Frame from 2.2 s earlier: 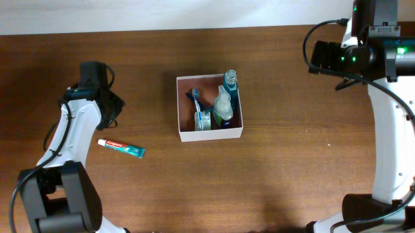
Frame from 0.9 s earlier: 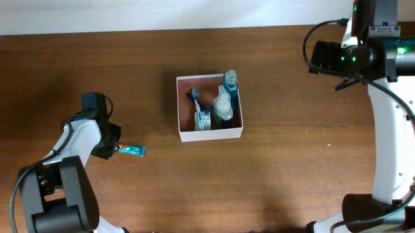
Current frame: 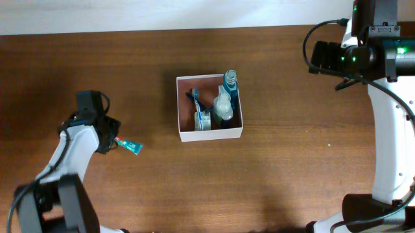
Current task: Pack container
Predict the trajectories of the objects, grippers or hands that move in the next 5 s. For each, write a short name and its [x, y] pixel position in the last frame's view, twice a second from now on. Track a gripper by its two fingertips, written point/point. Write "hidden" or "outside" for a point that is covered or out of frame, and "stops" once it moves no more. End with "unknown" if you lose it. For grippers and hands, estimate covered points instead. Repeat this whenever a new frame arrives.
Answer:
toothpaste tube: [123, 142] [147, 126] [171, 109] [195, 93] [196, 95] [198, 98] [202, 106] [209, 105] stops
blue and white toothbrush: [198, 109] [198, 109] [198, 109] [198, 109] [198, 109] [198, 109] hidden [186, 109] stops
robot's left gripper: [109, 137]/[110, 135] [134, 78]/[135, 76] [182, 82]/[183, 81] [188, 78]/[190, 77] [196, 82]/[198, 81] [195, 84]/[197, 84] [199, 91]/[204, 91] [187, 85]/[200, 83] [120, 78]/[141, 67] [115, 104]/[140, 89] [115, 111]/[141, 95]

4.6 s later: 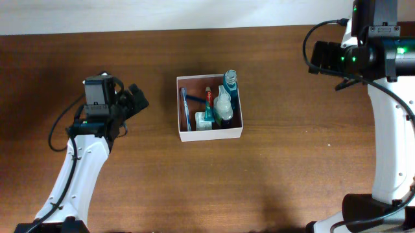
robot's left gripper: [115, 109]/[141, 93] [115, 111]/[141, 95] [115, 111]/[141, 95] [116, 111]/[141, 95] [115, 111]/[141, 95] [115, 111]/[141, 95] [115, 111]/[141, 95] [115, 111]/[141, 95] [116, 112]/[141, 97] [115, 126]/[140, 111] [112, 159]/[137, 144]
robot's right gripper: [313, 61]/[352, 67] [313, 59]/[352, 65] outside [295, 80]/[339, 73] [304, 126]/[343, 125] [297, 137]/[333, 137] [294, 141]/[330, 140] stops

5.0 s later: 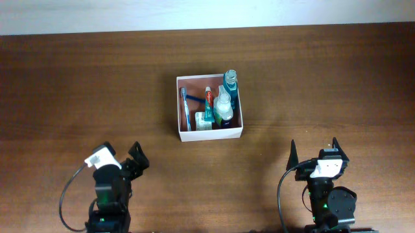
robot's left gripper: [112, 159]/[137, 144] [111, 168]/[136, 153] [101, 161]/[129, 148] [95, 152]/[130, 146] [101, 148]/[138, 148] stops

